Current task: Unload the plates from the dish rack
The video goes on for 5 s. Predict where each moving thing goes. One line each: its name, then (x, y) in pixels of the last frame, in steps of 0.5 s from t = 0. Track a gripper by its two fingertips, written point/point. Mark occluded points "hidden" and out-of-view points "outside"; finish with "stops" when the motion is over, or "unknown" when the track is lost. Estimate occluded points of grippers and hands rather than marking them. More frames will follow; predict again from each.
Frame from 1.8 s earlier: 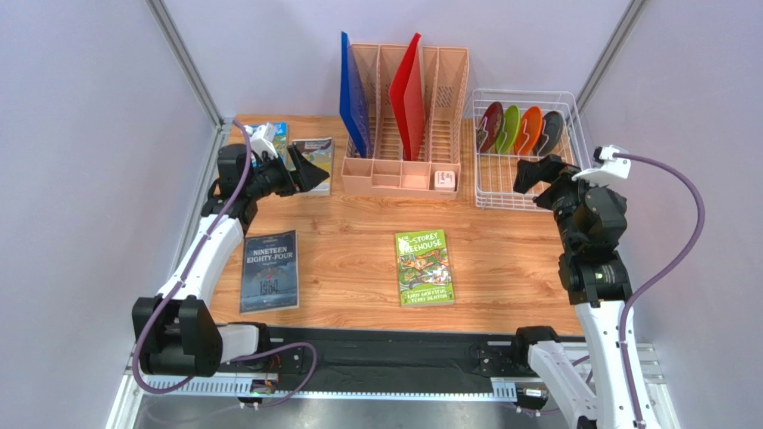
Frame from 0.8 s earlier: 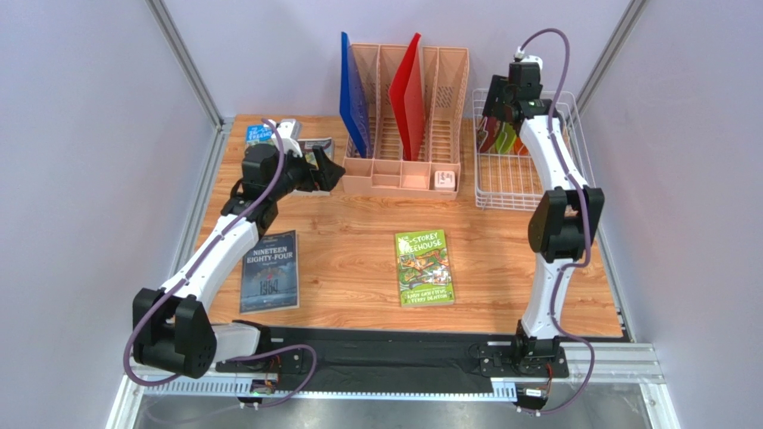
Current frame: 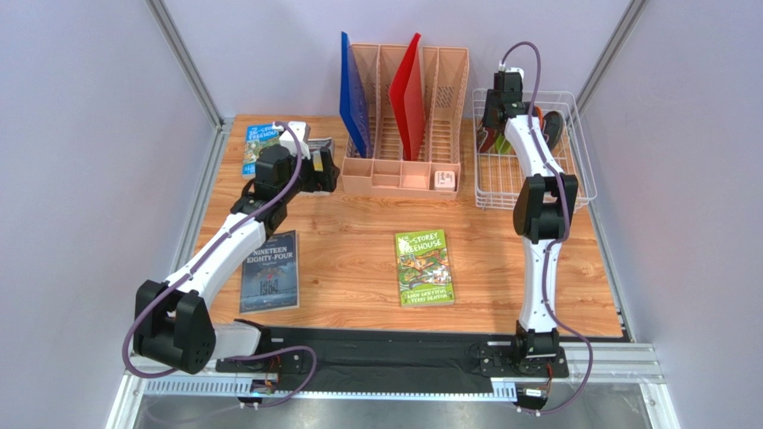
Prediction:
dark red floral plate: (490, 127) hidden hidden hidden (443, 184) (415, 203) (403, 202) (381, 216) (361, 237) (354, 244) (354, 245)
robot's left gripper: (307, 167)/(338, 170) (305, 166)/(336, 168) (299, 165)/(331, 167) (318, 166)/(346, 170) (360, 200)/(374, 197) (391, 215)/(397, 214) (396, 212)/(396, 212) (363, 225)/(363, 225) (343, 252)/(343, 252) (331, 258)/(341, 256) (327, 262)/(338, 261)
robot's right gripper: (494, 123)/(507, 124) (498, 124)/(498, 124) (503, 116)/(503, 116) (515, 121)/(516, 121) (453, 206)/(454, 206) (430, 206)/(430, 206) (425, 203)/(429, 204) (425, 197)/(445, 202) (455, 183)/(479, 190) (493, 155)/(518, 164) (501, 139)/(526, 148)

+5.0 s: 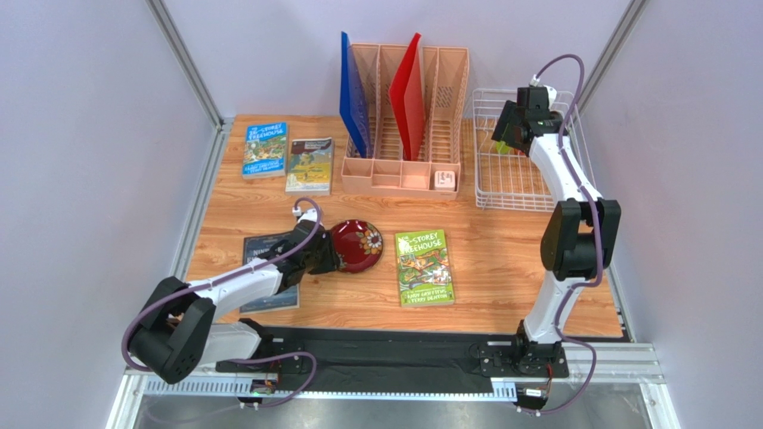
lime green plate: (508, 130) (508, 130) (507, 129) hidden (501, 122) (468, 161) (437, 190) (416, 203) (379, 226) (353, 236) (352, 240)
robot's left gripper: (327, 262)/(339, 260) (327, 241)/(341, 241) (335, 223)/(350, 224) (339, 223)/(353, 224) (340, 220)/(356, 221) (389, 187)/(401, 189) (414, 190)/(421, 189) (416, 190)/(416, 190) (357, 223)/(357, 223) (338, 234)/(338, 234) (331, 241)/(343, 240)
robot's right gripper: (502, 137)/(526, 146) (513, 120)/(529, 125) (521, 122)/(521, 122) (517, 120)/(518, 120) (533, 102)/(534, 102) (483, 164)/(484, 164) (457, 181)/(458, 181) (446, 187)/(454, 190) (475, 172)/(499, 179) (511, 147)/(537, 157) (524, 135)/(549, 144)

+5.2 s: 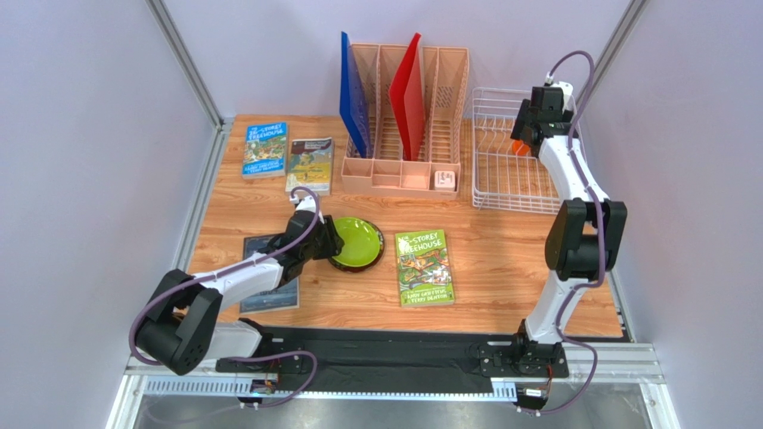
orange plate: (528, 131) (528, 131) (528, 131) (526, 131) hidden (494, 130) (438, 192) (427, 201) (425, 197) (419, 195) (389, 208)
robot's left gripper: (330, 243)/(343, 241) (310, 242)/(335, 240) (318, 227)/(344, 227) (349, 205)/(372, 207) (368, 195)/(390, 198) (379, 192)/(399, 196) (405, 187)/(419, 190) (401, 198)/(416, 200) (393, 198)/(409, 200) (405, 197)/(405, 197) (373, 210)/(373, 210)
robot's right gripper: (525, 135)/(550, 142) (532, 128)/(549, 131) (536, 128)/(542, 129) (539, 129)/(540, 129) (548, 114)/(548, 114) (520, 130)/(520, 130) (459, 196)/(459, 196) (448, 204)/(448, 204) (450, 200)/(450, 200) (439, 199)/(439, 199) (433, 193)/(449, 197)

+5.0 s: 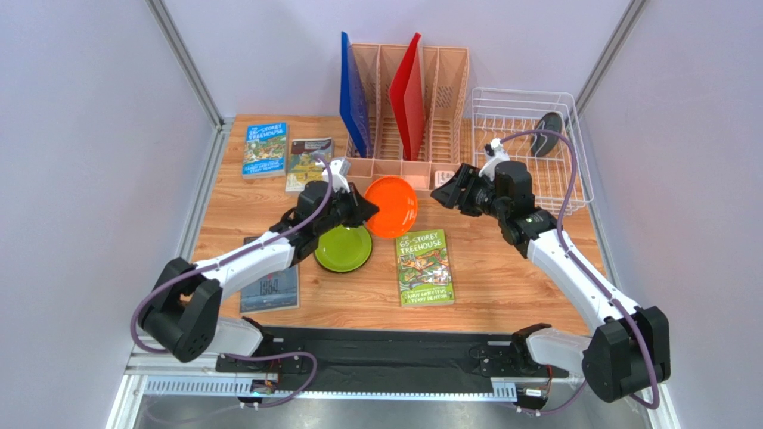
orange plate: (390, 207) (354, 230) (341, 241) stops
robot's left gripper: (376, 208)/(376, 208) (332, 239)/(332, 239) (324, 246)/(332, 245) (309, 251)/(338, 245) (321, 226)/(351, 225) (344, 223)/(372, 225) stops
robot's right gripper: (432, 194)/(447, 198) (461, 181)/(481, 186) (502, 155)/(527, 165) (529, 135)/(554, 146) (542, 127)/(564, 134) (551, 128)/(566, 132) (557, 129)/(564, 131) (557, 131)/(563, 133) (555, 137)/(558, 138) (547, 139)/(550, 139) (551, 132)/(554, 132)

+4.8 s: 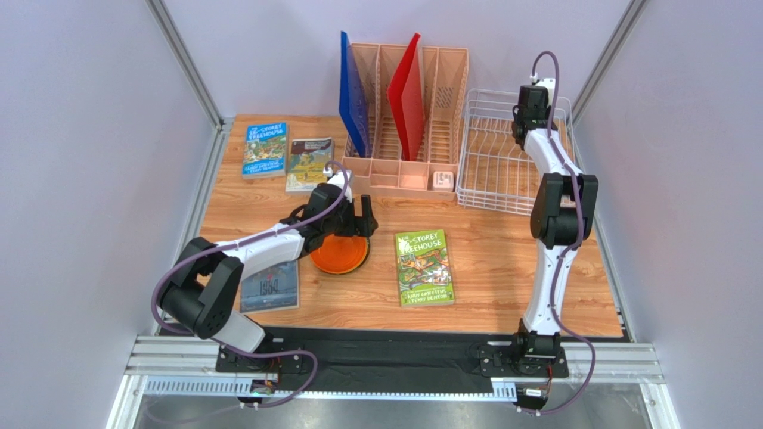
dark grey plate: hidden hidden hidden (439, 196) (401, 212) (387, 212) (384, 214) (367, 225) (340, 240) stops
robot's left gripper: (349, 222)/(377, 224) (348, 220)/(376, 222) (355, 208)/(381, 213) (360, 221)/(383, 224) (366, 215)/(387, 218) (366, 216)/(383, 218) (370, 204)/(370, 204) (349, 220)/(349, 220) (325, 235)/(325, 235) (318, 244)/(330, 243) (304, 243)/(334, 241)
robot's right gripper: (548, 132)/(550, 132) (563, 119)/(566, 120) (528, 145)/(532, 146) (453, 205)/(455, 206) (412, 222)/(414, 222) (400, 216)/(402, 216) (394, 212)/(396, 213) (393, 213)/(408, 218) (433, 193)/(454, 197) (441, 196)/(462, 199) (457, 197)/(481, 201)

